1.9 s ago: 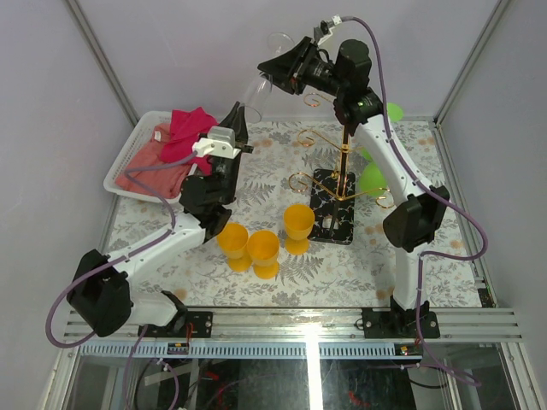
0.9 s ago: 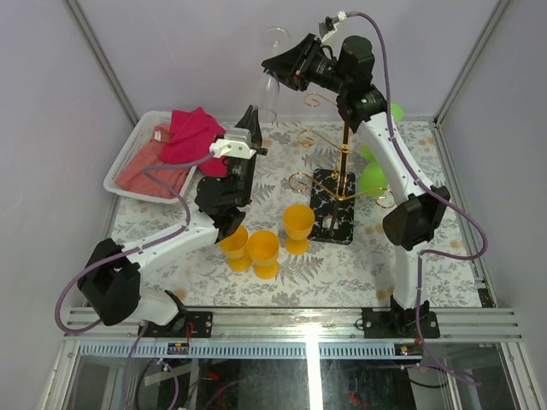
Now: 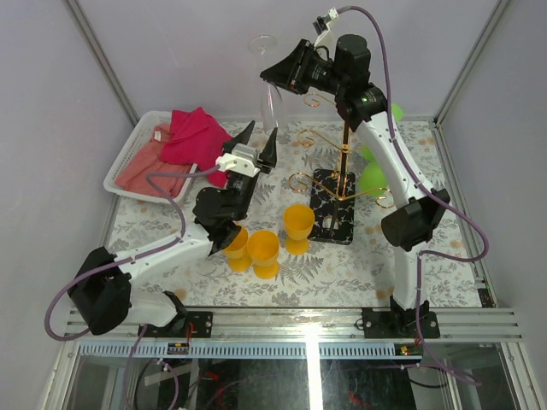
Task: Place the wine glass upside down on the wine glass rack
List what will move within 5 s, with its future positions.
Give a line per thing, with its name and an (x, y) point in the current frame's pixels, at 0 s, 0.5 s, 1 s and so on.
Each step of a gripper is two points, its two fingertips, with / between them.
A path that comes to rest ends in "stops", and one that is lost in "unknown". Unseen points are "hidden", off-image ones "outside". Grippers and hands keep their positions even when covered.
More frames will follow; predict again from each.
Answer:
clear wine glass: (271, 91) (278, 89) (295, 84) (299, 88) (295, 95) (291, 93) (291, 100) (293, 100) (295, 102) (302, 104) (318, 126)
robot's left gripper: (259, 122)/(278, 128) (247, 134)/(267, 141) (251, 139)/(271, 146) (243, 124)/(267, 128) (255, 117)/(279, 123) (268, 123)/(290, 129) (246, 117)/(278, 123) (242, 113)/(277, 119) (253, 119)/(287, 127) (255, 119)/(289, 127) (230, 122)/(266, 125)
robot's right gripper: (262, 75)/(265, 77) (272, 71)/(275, 73) (293, 63)/(296, 63) (293, 72)/(296, 71) (288, 78)/(291, 77) (285, 73)/(287, 72) (285, 81)/(288, 80) (284, 83)/(287, 81) (282, 80)/(284, 78) (288, 84)/(290, 83) (316, 88)/(319, 87)

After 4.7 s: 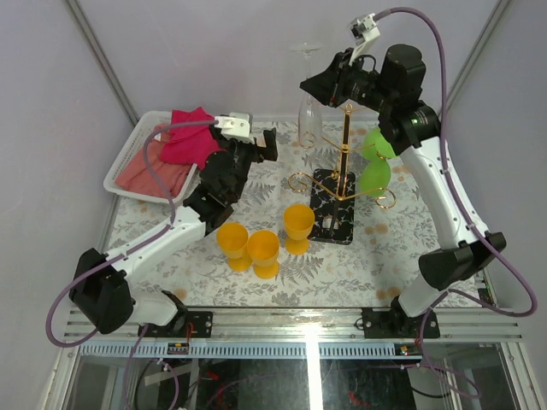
clear wine glass: (309, 104) (326, 147) (343, 189) (350, 215) (359, 225) (367, 222) (373, 219) stops
robot's left gripper: (240, 124)/(275, 129) (228, 120)/(263, 123) (234, 118)/(268, 123) (236, 118)/(269, 124) (242, 115)/(275, 122) stops
robot's right gripper: (301, 83)/(304, 82) (328, 116)/(331, 114) (337, 173)/(339, 170) (340, 205)/(343, 203) (352, 215)/(355, 213) (361, 213)/(364, 212) (371, 207)/(375, 207) (379, 205)/(384, 205) (375, 212)/(379, 211) (371, 215)/(380, 212) (371, 222)/(390, 215)

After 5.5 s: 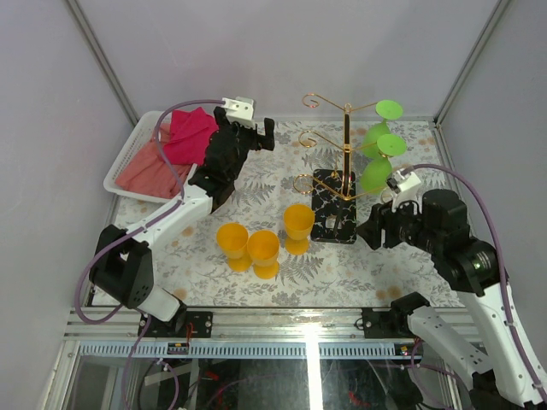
yellow plastic goblet: (264, 253) (264, 253) (264, 253) (264, 253) (264, 253) (264, 253) (264, 253) (264, 252) (264, 252) (271, 248) (283, 242)
robot's left gripper: (241, 115)/(273, 121) (239, 115)/(272, 122) (232, 125)/(265, 137) (212, 142)/(246, 150) (194, 117)/(233, 117) (144, 127)/(187, 120) (141, 125)/(184, 117) (141, 125)/(185, 117) (141, 124)/(185, 117) (142, 123)/(186, 116) (152, 121)/(195, 115)
robot's right gripper: (355, 228)/(371, 220) (333, 197)/(345, 187) (316, 137)/(331, 129) (285, 131)/(298, 119) (261, 180)/(268, 162) (252, 205)/(255, 186) (255, 229)/(254, 213) (261, 238)/(259, 224) (261, 232)/(261, 230) (269, 231)/(269, 231) (285, 221)/(285, 221)

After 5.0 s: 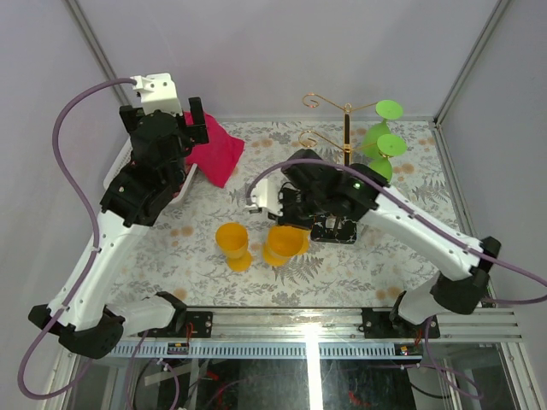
yellow plastic goblet: (283, 243) (278, 217) (255, 179) (259, 143) (268, 107) (271, 89) (266, 94) (260, 99) (257, 103) (255, 107) (253, 106)
robot's left gripper: (151, 121)/(194, 115) (160, 122)/(201, 116) (161, 122)/(202, 116) (164, 122)/(205, 116) (181, 118)/(219, 112) (199, 109)/(227, 89) (234, 109)/(245, 81) (244, 109)/(250, 83) (244, 99)/(246, 88) (242, 98)/(244, 91) (241, 95)/(242, 91)
robot's right gripper: (283, 223)/(283, 223) (291, 197)/(291, 197) (273, 165)/(273, 165) (273, 128)/(273, 128) (296, 90)/(296, 90) (291, 82)/(291, 82) (286, 90)/(286, 90) (284, 94)/(284, 94) (278, 99)/(278, 99) (276, 104)/(276, 104) (275, 104)/(275, 104)

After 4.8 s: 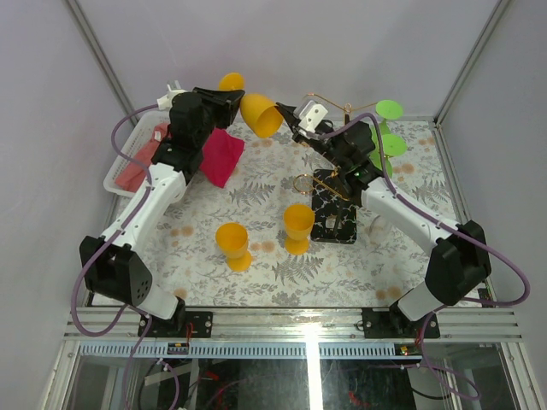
yellow plastic goblet: (255, 108) (251, 104) (245, 105) (232, 112) (255, 124) (275, 127) (290, 126) (299, 126) (308, 126) (313, 124) (306, 121)
robot's left gripper: (242, 96)/(243, 92) (242, 91)/(243, 87) (228, 84)/(230, 82) (226, 89)/(228, 89) (258, 107)/(259, 107) (268, 103)/(269, 104) (295, 112)/(296, 114) (305, 109)/(306, 111) (309, 109)/(310, 110) (313, 107)/(314, 108) (304, 100)/(306, 101)
robot's right gripper: (275, 104)/(275, 104) (274, 107)/(276, 105) (275, 120)/(290, 102) (291, 70)/(321, 50) (317, 65)/(352, 51) (332, 74)/(368, 61) (335, 78)/(370, 65) (338, 82)/(373, 69) (341, 82)/(375, 69) (343, 81)/(378, 68) (343, 87)/(377, 74)

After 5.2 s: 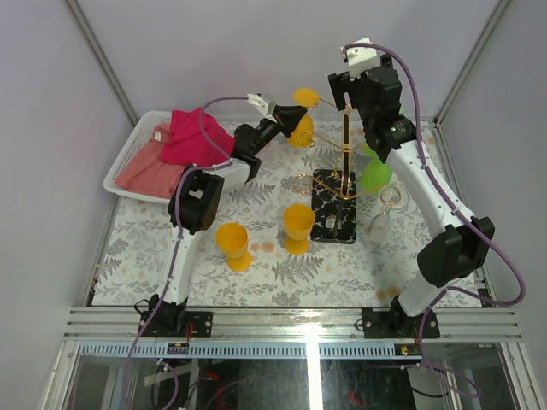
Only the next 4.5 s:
robot's left gripper: (298, 104)/(300, 105) (301, 109)/(302, 110) (304, 114)/(308, 119) (290, 115)/(298, 123) (258, 117)/(269, 125) (221, 108)/(238, 115) (189, 93)/(213, 98) (157, 90)/(184, 92) (143, 94)/(172, 94) (147, 98)/(176, 99)
robot's right gripper: (343, 86)/(377, 74) (342, 86)/(376, 74) (340, 88)/(374, 76) (336, 90)/(370, 77) (328, 95)/(356, 83) (282, 111)/(306, 93) (256, 173)/(270, 156) (244, 203)/(253, 188) (235, 227)/(243, 212) (233, 230)/(239, 220)

